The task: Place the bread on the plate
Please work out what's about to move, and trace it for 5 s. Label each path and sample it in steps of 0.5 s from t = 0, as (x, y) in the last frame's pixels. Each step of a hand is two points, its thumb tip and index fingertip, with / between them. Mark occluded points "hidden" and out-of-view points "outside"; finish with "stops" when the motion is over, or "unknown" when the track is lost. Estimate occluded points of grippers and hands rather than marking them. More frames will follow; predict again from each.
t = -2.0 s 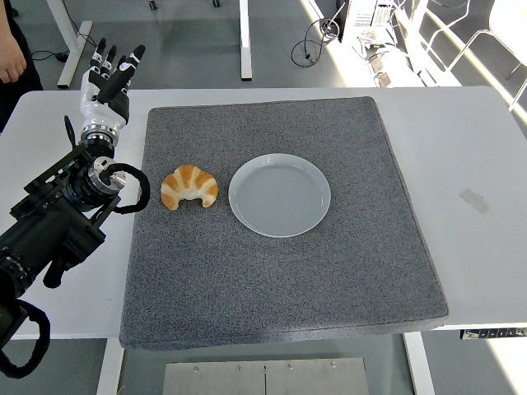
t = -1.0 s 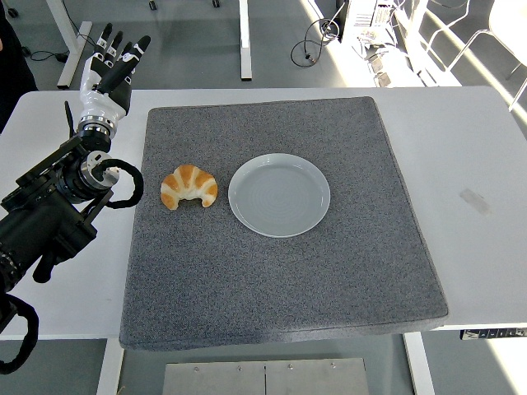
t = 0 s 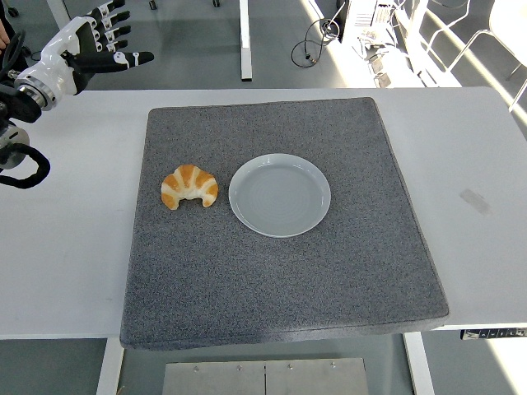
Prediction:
robot hand: (152, 56)/(124, 2) (155, 104)/(141, 38) (168, 137)/(169, 70) (166, 156)/(171, 90) (167, 172)/(178, 108) (175, 192)/(191, 130) (178, 201)/(195, 144) (177, 205)/(195, 149) (185, 206)/(203, 152) (186, 201)/(202, 165) (189, 195)/(203, 169)

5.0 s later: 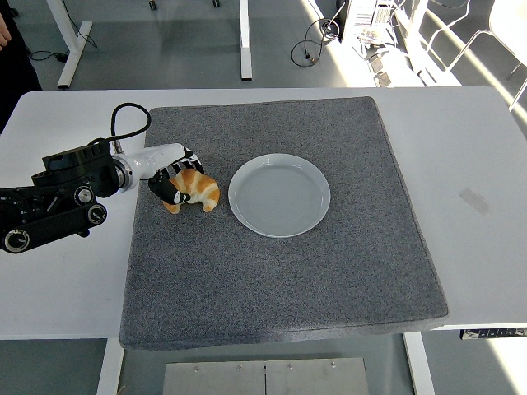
croissant bread: (191, 190) (189, 160) (223, 147) (253, 163) (267, 173) (271, 181) (274, 184) stops
robot hand: (189, 197)/(203, 172) (188, 167)/(200, 141) (220, 154)/(234, 127) (250, 170)/(265, 143) (265, 180)/(279, 154) (270, 187)/(283, 163) (272, 191)/(286, 164) (275, 183)/(285, 143) (255, 143)/(250, 98) (219, 95)/(196, 59) (178, 64)/(147, 41)
human hand: (10, 39)/(6, 45) outside outside outside outside outside outside outside outside (54, 9)/(62, 14) (29, 20)/(39, 27)

